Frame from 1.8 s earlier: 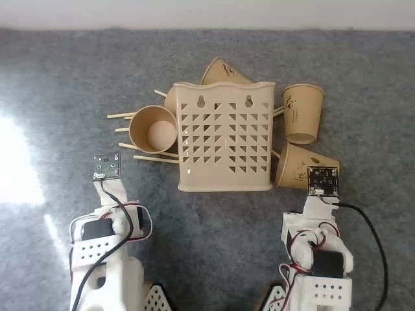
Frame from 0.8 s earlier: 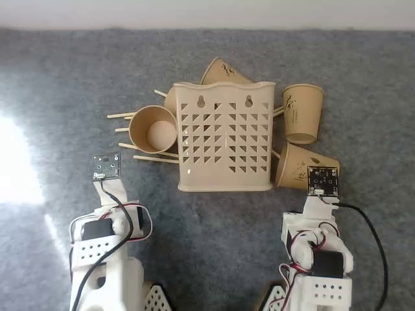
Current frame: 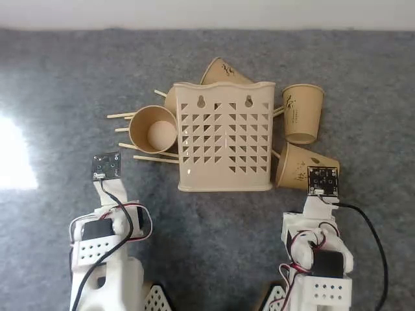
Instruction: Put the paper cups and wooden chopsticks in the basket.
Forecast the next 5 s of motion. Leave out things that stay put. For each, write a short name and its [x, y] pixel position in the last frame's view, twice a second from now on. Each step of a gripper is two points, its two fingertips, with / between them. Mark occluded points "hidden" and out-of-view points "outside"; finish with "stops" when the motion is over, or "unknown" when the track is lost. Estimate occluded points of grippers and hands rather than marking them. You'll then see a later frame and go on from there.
left gripper: [127, 228]/[132, 227] [131, 228]/[136, 228] [137, 229]/[143, 229] [137, 229]/[143, 229] [124, 197]/[130, 197] [113, 176]/[133, 179] [102, 157]/[151, 163] [104, 151]/[154, 157] [106, 173]/[152, 176] [109, 195]/[150, 196] [114, 203]/[153, 204]
right gripper: [293, 215]/[298, 216] [293, 215]/[298, 216] [293, 215]/[298, 216] [292, 215]/[298, 216] [302, 180]/[309, 181] [309, 170]/[318, 170] [334, 166]/[367, 161] [356, 136]/[399, 133] [318, 116]/[360, 109] [281, 96]/[320, 84] [261, 91]/[296, 79]

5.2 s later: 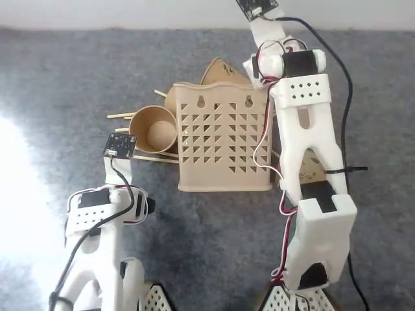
beige plastic basket: [225, 136] [222, 141] [221, 147] [222, 141] [222, 139] [222, 143] [218, 157] [214, 179] stops
right gripper: [258, 94]/[290, 82] [257, 97]/[280, 88] [256, 105]/[269, 99] [253, 117]/[271, 107] [251, 109]/[274, 98] [253, 105]/[266, 99] [252, 119]/[262, 113] [254, 145]/[266, 138] [258, 157]/[283, 144] [263, 167]/[297, 151] [267, 174]/[294, 163]

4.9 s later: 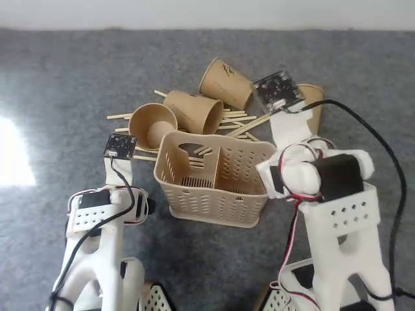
beige plastic basket: [215, 178] [219, 183] [229, 182] [234, 182] [235, 182] [236, 182] [236, 182] [235, 182] [235, 182] [232, 186] [234, 189]
brown paper cup: hidden hidden [311, 163] [311, 163] [312, 162] [312, 162] [312, 162] [315, 166] [321, 171] [319, 174] [321, 175]
right gripper: [267, 174]/[298, 161] [267, 176]/[278, 170] [274, 166]/[282, 162] [287, 152]/[300, 146] [303, 136]/[327, 126] [322, 136]/[353, 129] [302, 148]/[334, 146] [288, 153]/[319, 149] [300, 154]/[331, 151] [298, 161]/[329, 157] [301, 172]/[331, 166]

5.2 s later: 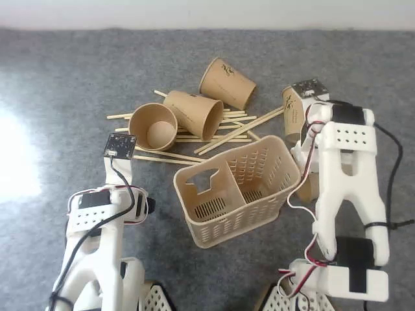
brown paper cup: [323, 174] [326, 170] [328, 167] [330, 163] [337, 147] [333, 129] [285, 121] [245, 172] [228, 196] [218, 202] [211, 201]
left gripper: [117, 203]/[155, 205] [117, 203]/[155, 205] [117, 203]/[155, 205] [117, 203]/[155, 205] [117, 203]/[155, 205] [117, 203]/[155, 205] [117, 203]/[155, 205] [114, 189]/[153, 191] [123, 173]/[164, 182] [142, 162]/[183, 183] [168, 166]/[206, 190]
right gripper: [303, 176]/[333, 170] [310, 172]/[333, 167] [326, 168]/[341, 165] [342, 165]/[349, 164] [355, 145]/[361, 144] [355, 128]/[362, 126] [316, 120]/[324, 118] [275, 166]/[283, 162] [256, 185]/[263, 181] [244, 189]/[251, 185] [236, 189]/[242, 184]

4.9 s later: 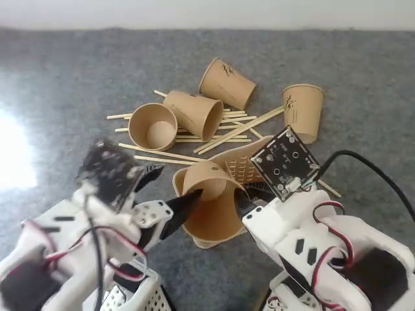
beige plastic basket: [236, 190] [234, 188] [233, 186] [234, 188] [235, 189] [235, 189] [235, 189] [235, 188] [239, 186] [261, 173] [314, 157]
brown paper cup: [211, 201] [207, 195] [201, 183] [195, 176] [197, 176] [203, 181] [210, 186] [210, 186] [214, 182] [234, 168] [283, 153]
left gripper: [163, 166]/[202, 190] [181, 162]/[205, 177] [181, 153]/[188, 156] [175, 148]/[181, 151] [170, 144]/[184, 152] [167, 141]/[193, 157] [165, 138]/[202, 161] [106, 136]/[150, 142] [94, 161]/[135, 162] [102, 174]/[141, 174] [104, 177]/[142, 177]
right gripper: [236, 189]/[243, 185] [233, 187]/[249, 175] [236, 181]/[269, 159] [253, 169]/[291, 149] [258, 164]/[297, 145] [255, 163]/[294, 144] [252, 162]/[290, 143] [277, 151]/[313, 137] [279, 164]/[301, 157] [304, 158]/[311, 156] [356, 151]/[364, 150]

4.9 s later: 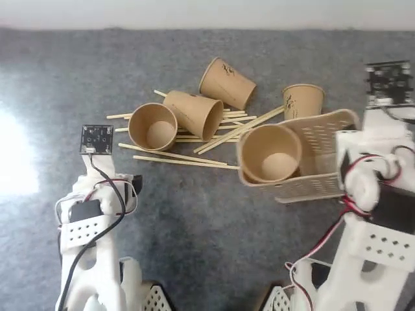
beige plastic basket: [303, 156] [349, 160] [354, 160] [355, 157] [355, 157] [357, 156] [359, 154] [368, 150] [391, 141] [406, 135] [397, 141]
brown paper cup: [271, 154] [323, 146] [345, 139] [350, 133] [351, 133] [353, 132] [355, 132] [370, 125] [397, 111] hidden [403, 104]
right gripper: [346, 148]/[353, 147] [389, 160]/[396, 162] [393, 163]/[405, 166] [381, 163]/[411, 164] [361, 176]/[396, 167] [355, 177]/[388, 164] [352, 176]/[380, 160] [356, 170]/[381, 152] [372, 156]/[397, 139] [383, 144]/[409, 129] [368, 142]/[393, 126]

